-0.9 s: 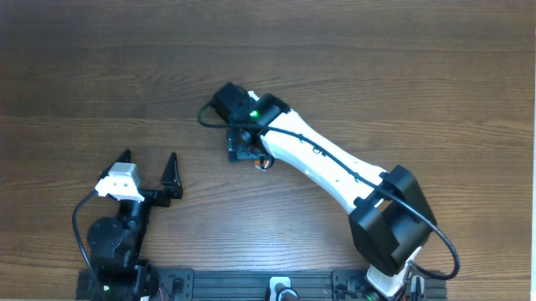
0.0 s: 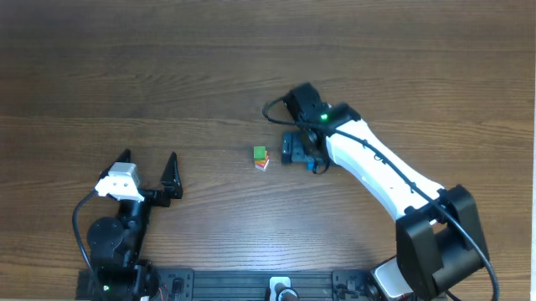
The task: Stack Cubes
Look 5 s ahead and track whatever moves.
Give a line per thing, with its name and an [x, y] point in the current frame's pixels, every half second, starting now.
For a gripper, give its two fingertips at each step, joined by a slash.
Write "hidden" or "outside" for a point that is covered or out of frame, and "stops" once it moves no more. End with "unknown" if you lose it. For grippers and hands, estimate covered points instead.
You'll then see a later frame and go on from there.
right gripper: [290, 159]/[332, 159] [293, 167]/[333, 167] [300, 165]/[325, 165] [307, 165]/[319, 165] [296, 163]/[309, 163] [271, 157]/[284, 157] [255, 153]/[269, 153] stops

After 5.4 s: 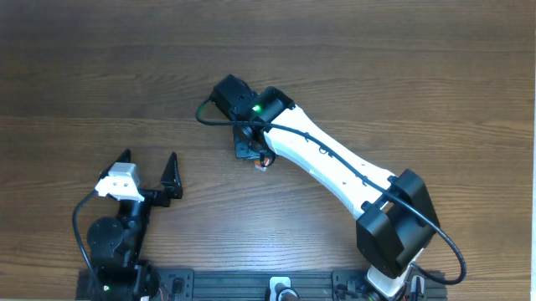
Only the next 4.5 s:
right gripper: [253, 151]/[266, 151] [245, 152]/[274, 152] [252, 122]/[294, 122] [293, 119]/[338, 119] [341, 125]/[387, 125] [366, 138]/[412, 140] [358, 153]/[404, 152] stops

